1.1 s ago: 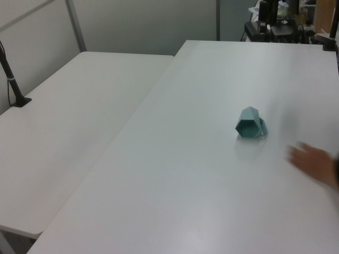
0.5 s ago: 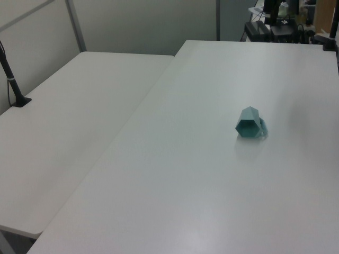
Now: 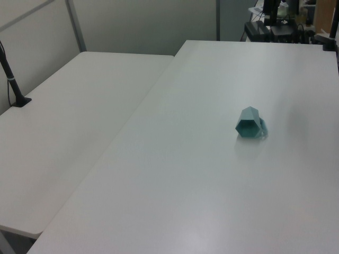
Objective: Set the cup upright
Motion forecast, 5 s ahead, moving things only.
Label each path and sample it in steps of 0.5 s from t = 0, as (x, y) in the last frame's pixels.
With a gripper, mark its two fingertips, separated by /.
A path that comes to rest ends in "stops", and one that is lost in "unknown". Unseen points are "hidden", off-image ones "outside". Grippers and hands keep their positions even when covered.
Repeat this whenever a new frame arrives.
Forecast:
teal hexagonal mug: (251, 123) (251, 123) (251, 123) (251, 123) hidden hidden hidden hidden hidden (238, 113) (240, 95)
gripper: (273, 19)/(267, 26) (261, 28)/(253, 44) (250, 64)/(243, 89) (248, 96)/(244, 123) (247, 111)/(243, 137) (249, 109)/(244, 134) (249, 109)/(244, 132) (250, 114)/(249, 121) (250, 113)/(250, 116) (241, 104)/(240, 107) (243, 86)/(242, 88)

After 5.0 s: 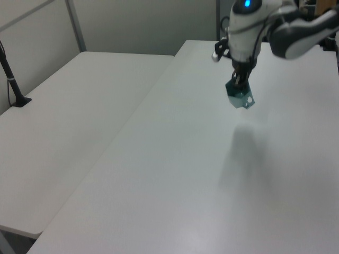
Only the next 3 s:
teal hexagonal mug: (240, 94) (246, 81) (249, 86) (249, 95) (248, 99) stops
gripper: (243, 85)/(242, 87) (252, 73)/(250, 74) (255, 83)/(253, 84) (254, 92)/(252, 93) (254, 96)/(252, 97) (258, 86)/(246, 91) (258, 40)/(247, 45)

